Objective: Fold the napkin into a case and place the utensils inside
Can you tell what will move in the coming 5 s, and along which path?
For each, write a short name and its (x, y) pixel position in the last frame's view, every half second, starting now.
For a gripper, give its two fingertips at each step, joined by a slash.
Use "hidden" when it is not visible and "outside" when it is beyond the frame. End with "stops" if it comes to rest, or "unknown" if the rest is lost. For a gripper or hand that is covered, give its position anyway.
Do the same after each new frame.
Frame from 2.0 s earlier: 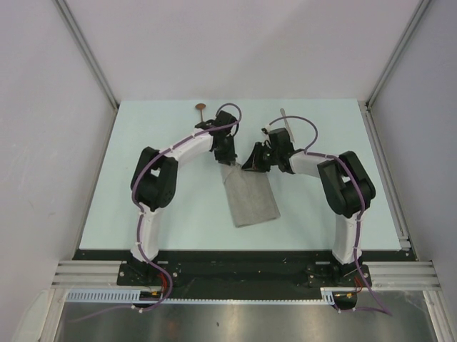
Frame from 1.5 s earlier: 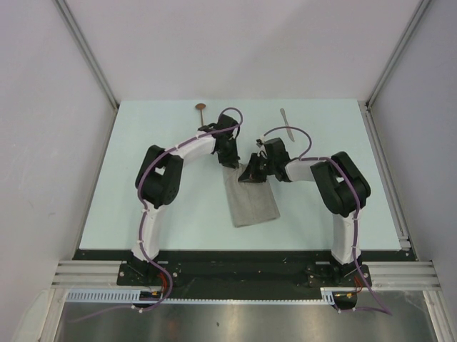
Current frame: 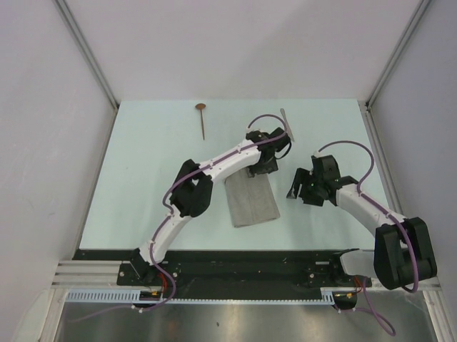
robot's left gripper: (254, 176)/(268, 172) (239, 165)/(257, 162) (228, 183)/(245, 182) (235, 183)/(251, 183) (237, 187)/(252, 188) (240, 194)/(255, 195) (234, 185)/(247, 181) (240, 194)/(254, 192) (242, 189)/(254, 187) (242, 190)/(254, 188) (240, 192)/(252, 190)
robot's right gripper: (288, 196)/(303, 201) (276, 185)/(290, 189) (260, 174)/(273, 175) (261, 183)/(272, 183) (262, 183)/(264, 183) (260, 183)/(260, 183) (259, 184)/(259, 184) (258, 182)/(258, 182) (261, 182)/(262, 182) (263, 180)/(270, 183) (261, 168)/(271, 171)

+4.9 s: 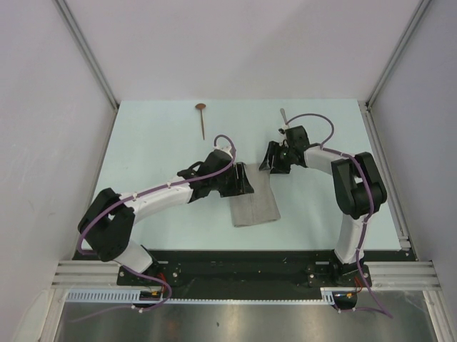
robot's left gripper: (240, 192)/(252, 190) (238, 192)/(250, 190) (235, 183)/(246, 179) (234, 178)/(244, 174) (233, 179)/(243, 175) (231, 178)/(238, 175) (231, 177)/(238, 174) (231, 180)/(238, 177) (230, 181)/(237, 178) stops
robot's right gripper: (261, 169)/(271, 172) (263, 167)/(268, 167) (265, 166)/(265, 166) (263, 169)/(263, 169) (263, 165)/(263, 165) (261, 166)/(261, 166) (265, 168)/(272, 168) (262, 174)/(267, 174) (263, 174)/(263, 174) (258, 173)/(258, 173) (247, 173)/(247, 173)

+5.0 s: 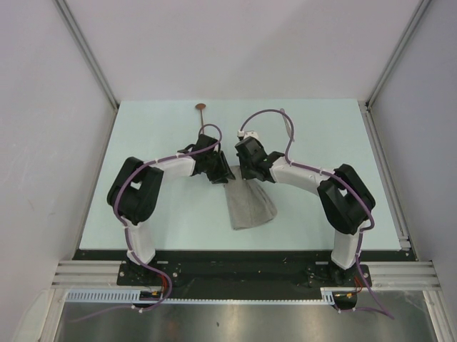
robot's left gripper: (228, 181)/(234, 178) (229, 180)/(234, 178) (228, 180)/(233, 177) (226, 178)/(235, 173) (232, 165)/(237, 162) (242, 171)/(246, 169) (240, 174)/(242, 172) (239, 173)/(242, 172) (230, 161)/(237, 158) (218, 176)/(224, 175) (222, 181)/(227, 180)
robot's right gripper: (246, 173)/(246, 173) (237, 179)/(237, 179) (236, 181)/(237, 181) (235, 185)/(238, 184) (238, 185)/(241, 184) (237, 186)/(240, 185) (241, 179)/(245, 179) (237, 186)/(238, 186) stops

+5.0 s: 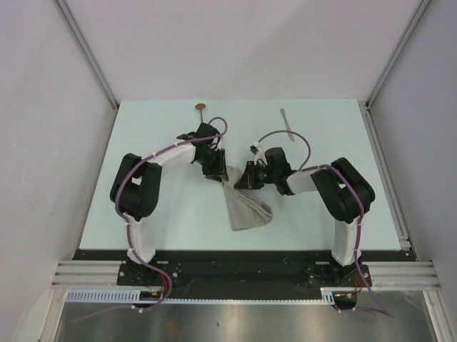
robot's left gripper: (222, 181)/(227, 180) (226, 180)/(226, 180) (227, 176)/(227, 176) (228, 174)/(228, 174) (229, 173)/(229, 173) (228, 174)/(228, 174) (229, 173)/(229, 173) (228, 172)/(228, 172) (227, 171)/(227, 171) (215, 165)/(216, 165) (220, 177)/(222, 176)
robot's right gripper: (235, 186)/(236, 186) (235, 186)/(237, 186) (228, 182)/(233, 180) (229, 185)/(237, 180) (231, 182)/(235, 179) (226, 179)/(234, 174) (226, 179)/(233, 175) (230, 176)/(230, 176) (229, 176)/(229, 176) (232, 179)/(232, 179) (237, 177)/(237, 177)

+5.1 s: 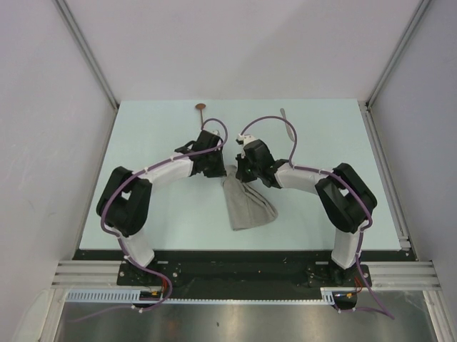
grey cloth napkin: (247, 202) (247, 202) (248, 202) (248, 202) (247, 203) (245, 203) (242, 201) (239, 200) (236, 199) stops
robot's right gripper: (237, 176)/(237, 176) (236, 177)/(236, 177) (237, 176)/(237, 176) (238, 181)/(238, 181) (233, 182)/(233, 182) (231, 182)/(231, 182) (226, 177)/(226, 177) (220, 180)/(220, 180) (220, 176)/(220, 176) (216, 175)/(219, 176) (215, 180)/(221, 180)

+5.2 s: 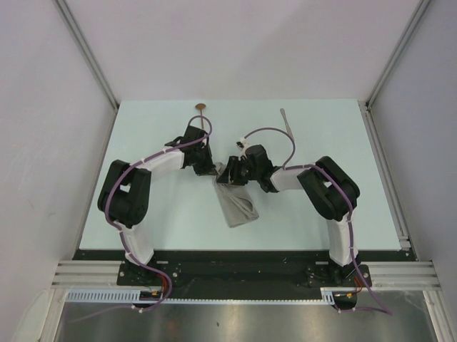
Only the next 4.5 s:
robot's left gripper: (217, 173)/(217, 173) (217, 174)/(217, 174) (216, 175)/(216, 175) (216, 177)/(216, 177) (215, 178)/(218, 177) (218, 189)/(220, 189) (231, 207)/(231, 207) (229, 212)/(229, 212) stops
robot's right gripper: (218, 181)/(223, 181) (221, 179)/(221, 179) (215, 177)/(215, 177) (221, 177)/(221, 177) (232, 190)/(233, 191) (236, 190)/(243, 188) (241, 212)/(254, 203) (247, 213)/(254, 208) (244, 210)/(244, 210) (234, 217)/(234, 217)

